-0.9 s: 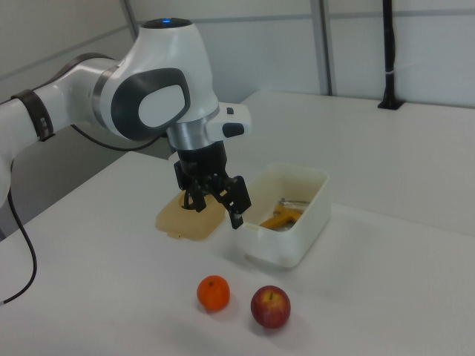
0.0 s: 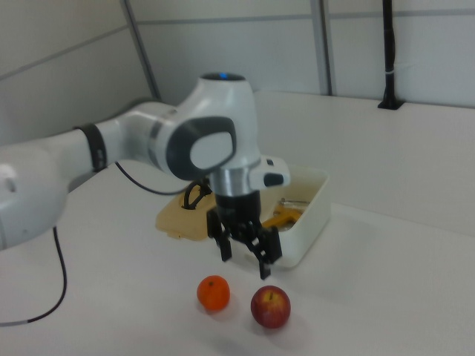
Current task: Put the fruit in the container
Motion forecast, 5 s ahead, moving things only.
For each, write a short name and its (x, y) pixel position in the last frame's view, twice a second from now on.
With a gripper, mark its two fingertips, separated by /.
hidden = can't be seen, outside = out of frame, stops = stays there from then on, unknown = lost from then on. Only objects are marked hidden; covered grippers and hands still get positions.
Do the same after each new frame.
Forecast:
red apple: (271, 307) (271, 307) (273, 290) (275, 273) (271, 216) (283, 206) (289, 210) stops
orange: (214, 293) (214, 293) (214, 293) (214, 293) (214, 293) (214, 293) (214, 293) (214, 293) (221, 274) (232, 242) (243, 215)
gripper: (265, 276)/(230, 260) (287, 315)/(251, 302) (283, 316)/(251, 305) (287, 297)/(257, 288) (284, 220)/(253, 216) (279, 203)/(251, 194) (248, 233)/(216, 225) (226, 275)/(191, 269) (231, 289)/(198, 286) (237, 277)/(209, 275) (262, 206)/(236, 203)

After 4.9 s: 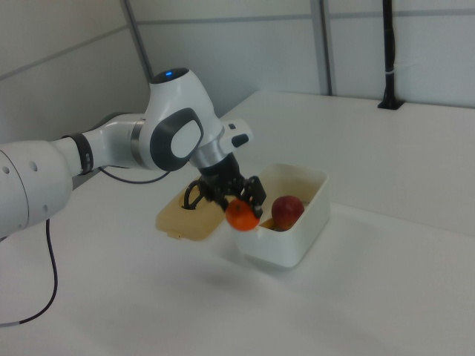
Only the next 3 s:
orange: (243, 214) (248, 221) (251, 226) stops
gripper: (259, 216)/(231, 214) (275, 184)/(253, 173) (267, 203)/(242, 189) (228, 224)/(195, 218) (223, 223)/(188, 215) (221, 214)/(186, 206) (222, 212)/(188, 204)

